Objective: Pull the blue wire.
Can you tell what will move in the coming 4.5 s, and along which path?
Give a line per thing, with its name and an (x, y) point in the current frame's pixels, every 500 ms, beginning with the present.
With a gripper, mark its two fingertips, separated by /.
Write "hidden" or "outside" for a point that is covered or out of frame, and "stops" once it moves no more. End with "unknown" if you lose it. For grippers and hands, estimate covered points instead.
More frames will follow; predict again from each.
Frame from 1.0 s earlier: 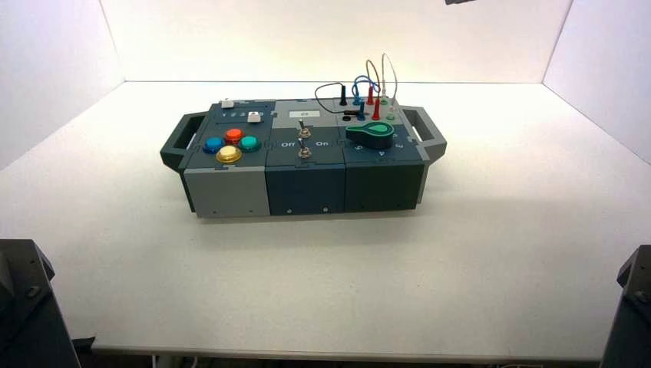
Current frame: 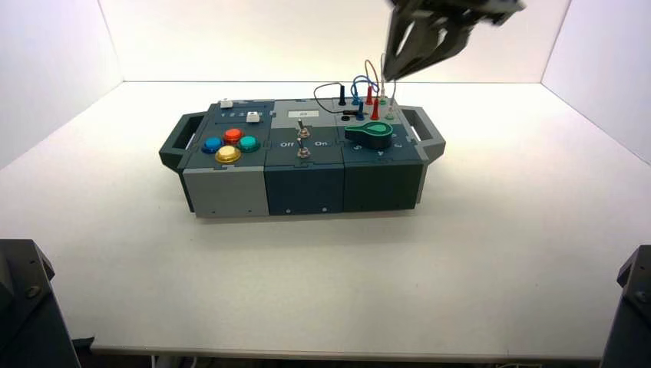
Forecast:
robot's right gripper: (384, 72)/(405, 71) (347, 99)/(380, 96) (338, 106)/(371, 102) (346, 101)/(378, 98) (344, 101)/(375, 98) (349, 95)/(380, 93) (347, 97)/(374, 95) (362, 97)/(362, 97) (364, 71)/(365, 71) (355, 66)/(374, 65)

